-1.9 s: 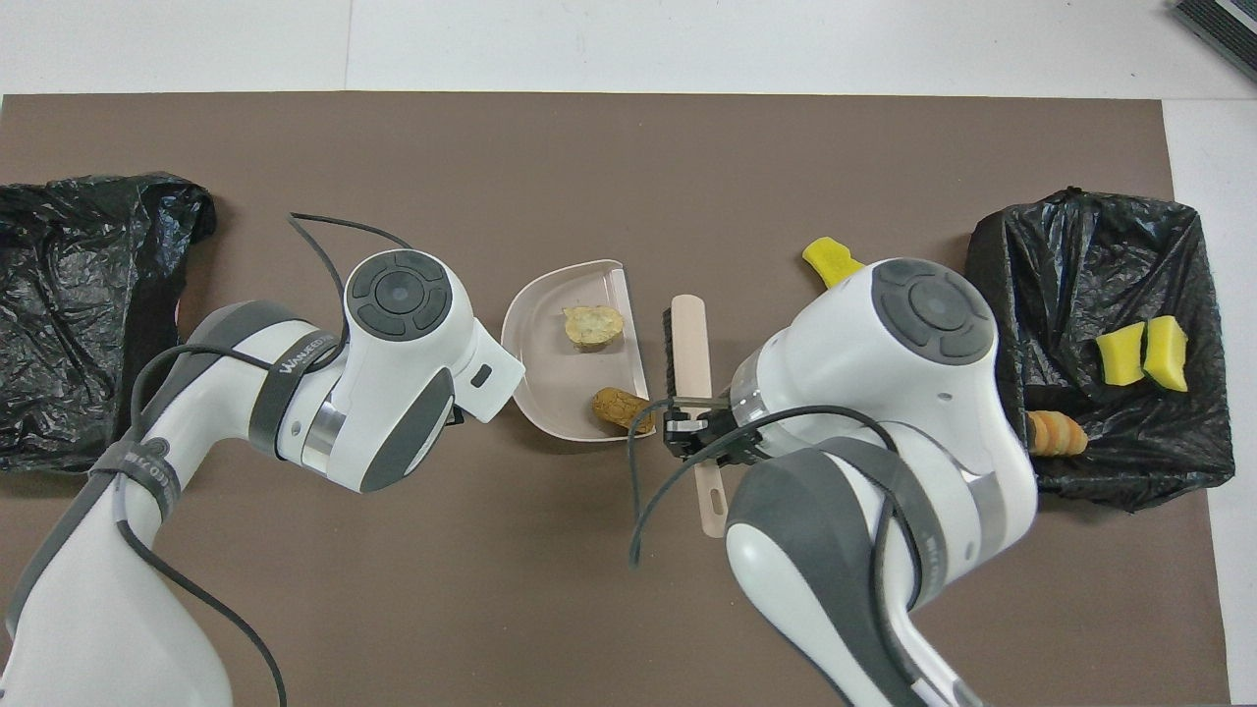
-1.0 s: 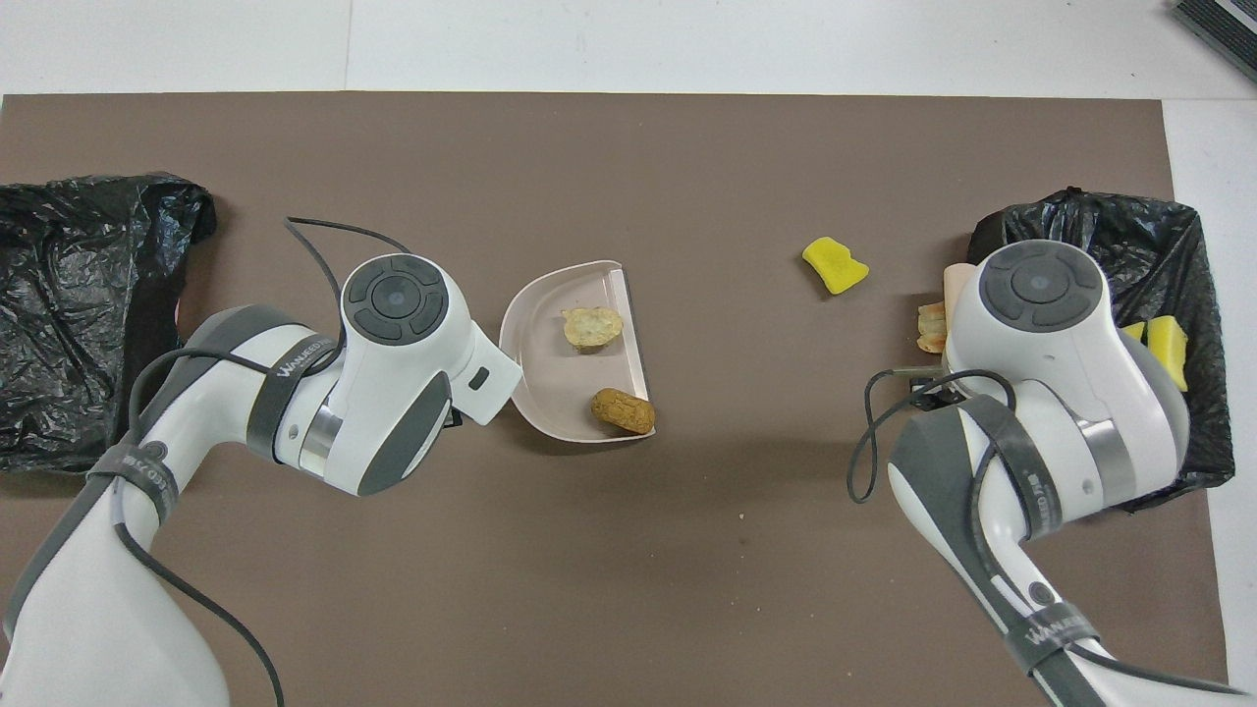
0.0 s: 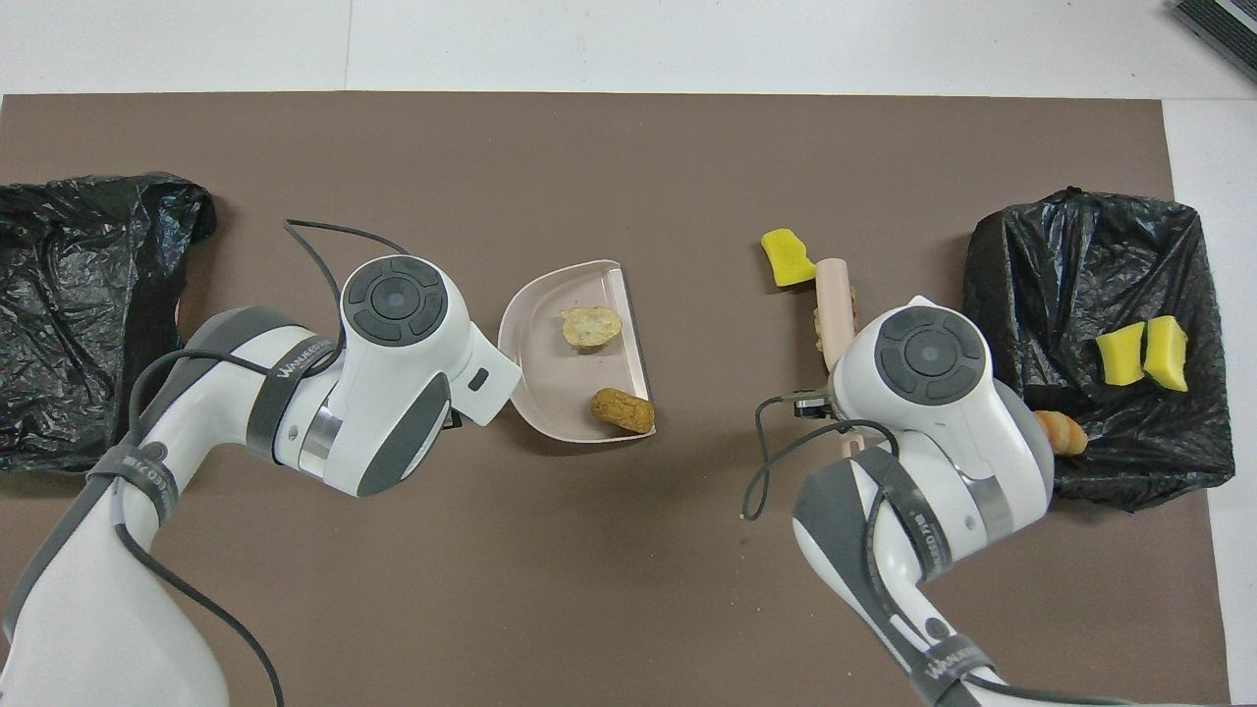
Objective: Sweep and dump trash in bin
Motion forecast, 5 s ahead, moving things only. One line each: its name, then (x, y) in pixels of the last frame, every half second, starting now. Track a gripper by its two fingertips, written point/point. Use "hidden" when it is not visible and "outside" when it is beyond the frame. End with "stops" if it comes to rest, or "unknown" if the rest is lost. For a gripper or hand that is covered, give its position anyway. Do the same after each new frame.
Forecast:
beige dustpan: (562, 355) (560, 357) (557, 356) (552, 364) (546, 369) (546, 369) (546, 369) (546, 367) (546, 367) (546, 367) (536, 361)
beige hand brush: (843, 369) (742, 347) (808, 299) (792, 281) (709, 308) (639, 366) (631, 369) (755, 391) (760, 446) (676, 453) (630, 450)
yellow sponge piece: (788, 255) (725, 232) (725, 238) (711, 246) (658, 284) (593, 341) (575, 355) (579, 355) (579, 355) (578, 355) (549, 349)
pale bread piece: (593, 326) (589, 328) (583, 324) (573, 332) (560, 341) (542, 360) (530, 365) (536, 365) (536, 365) (536, 365) (512, 354)
brown nugget: (623, 410) (621, 410) (622, 403) (617, 408) (612, 411) (609, 413) (601, 416) (605, 416) (605, 417) (598, 421) (568, 421)
striped croissant piece: (829, 328) (704, 312) (707, 308) (706, 310) (705, 314) hidden hidden (670, 383) (668, 383) (627, 385) (586, 383)
robot's left gripper: (449, 390)/(446, 366) (448, 392)/(444, 368) (449, 400)/(442, 377) (442, 415)/(434, 392) (439, 422)/(430, 399) (437, 422)/(429, 398) (432, 417)/(424, 393) (431, 416)/(423, 392) (431, 415)/(423, 392) (431, 414)/(423, 391) (424, 402)/(419, 378)
robot's right gripper: (850, 407)/(829, 407) (749, 395)/(729, 397) (840, 344)/(819, 349) (826, 304)/(808, 312) (731, 341)/(714, 349) (648, 414)/(629, 418) (654, 408)/(634, 410) (778, 430)/(758, 431) (773, 494)/(753, 494) (686, 499)/(667, 500) (632, 495)/(613, 495)

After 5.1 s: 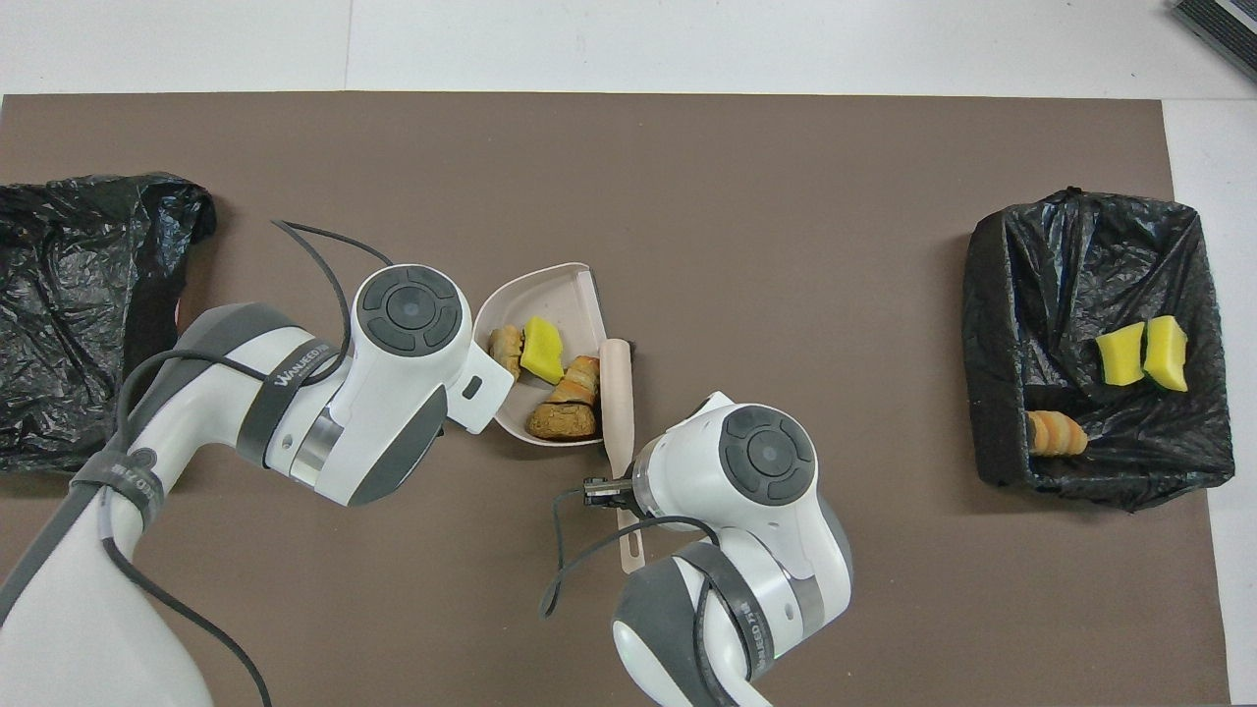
beige dustpan: (534, 359) (516, 369) (449, 362) (324, 324) (186, 285) (49, 304) (5, 301) (2, 265) hidden hidden hidden
beige hand brush: (623, 450) (659, 451) (664, 476) (625, 514) (583, 547) stops
yellow sponge piece: (542, 348) (524, 355) (458, 347) (338, 308) (203, 270) (65, 289) hidden hidden (26, 285) hidden hidden
pale bread piece: (507, 352) (490, 358) (424, 344) (302, 305) (165, 268) (28, 291) hidden hidden (85, 344) stops
brown nugget: (562, 420) (534, 431) (452, 423) (329, 392) (196, 362) (63, 387) hidden hidden hidden hidden (25, 335)
striped croissant piece: (577, 383) (558, 396) (488, 394) (369, 360) (239, 325) (86, 344) (2, 344) hidden hidden hidden (104, 277)
robot's left gripper: (421, 398)/(416, 374) (402, 389)/(401, 364) (321, 359)/(325, 334) (188, 293)/(195, 266) (30, 287)/(34, 257) outside outside outside outside outside outside
robot's right gripper: (631, 496)/(612, 496) (673, 501)/(653, 502) (683, 525)/(662, 527) (646, 579)/(624, 582) (591, 603)/(571, 604) (594, 586)/(556, 589) (667, 521)/(580, 529) (807, 426)/(709, 448) (969, 354)/(872, 386) (1106, 322)/(1008, 354) outside/(1158, 340)

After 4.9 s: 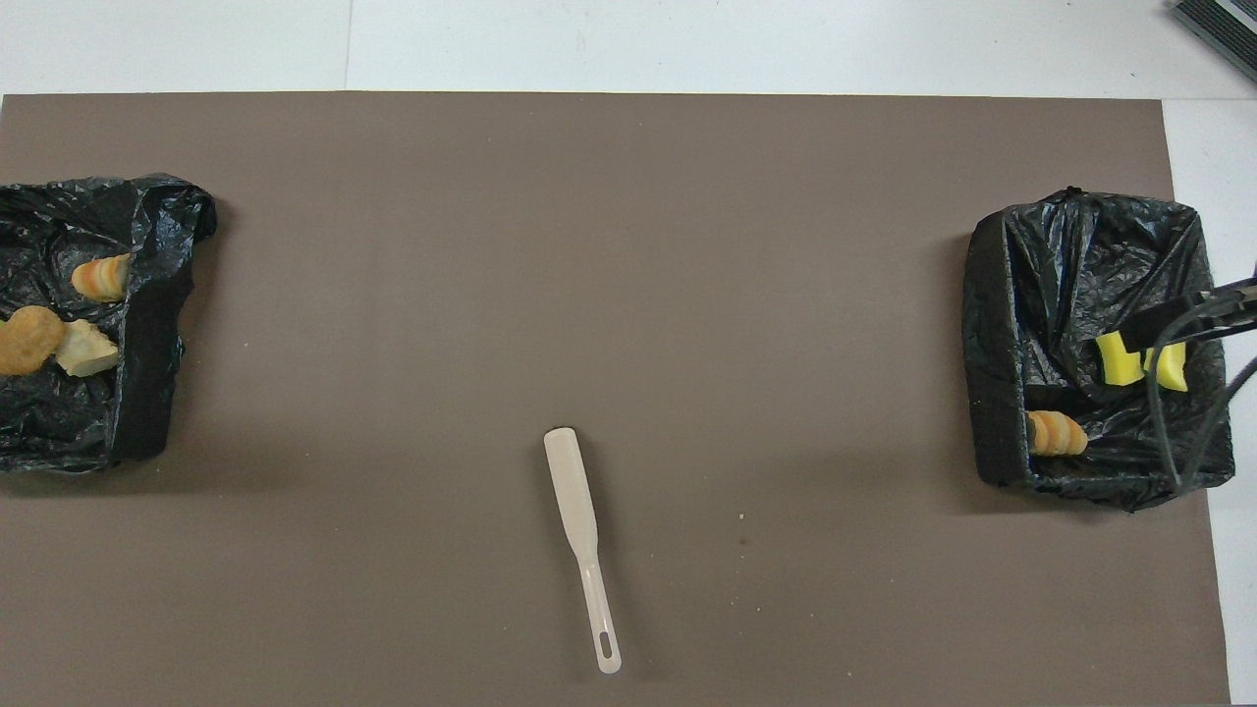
beige dustpan: hidden hidden (28, 294) (143, 306) (278, 310) (397, 295) (473, 266) (518, 247) (563, 257) (575, 255) (575, 255)
robot's left gripper: outside outside outside outside (120, 387)/(108, 360) (326, 392)/(303, 376) (446, 380)/(421, 373) (514, 357)/(489, 354) (583, 353)/(559, 354) (604, 342)/(564, 345) (610, 323)/(539, 330)

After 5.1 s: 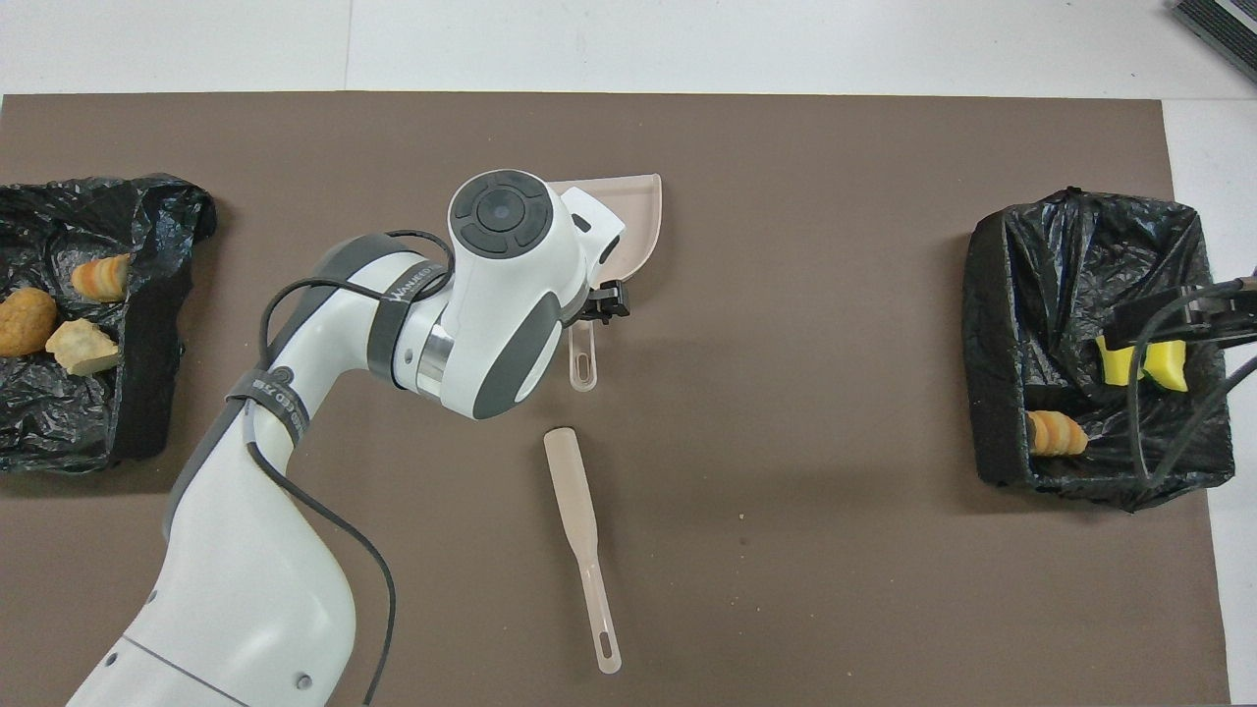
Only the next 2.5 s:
robot's left gripper: (602, 314)/(530, 322) (524, 287)/(444, 304) (401, 300)/(305, 317) (263, 332)/(154, 336) (163, 376)/(51, 375) (154, 410)/(39, 408)

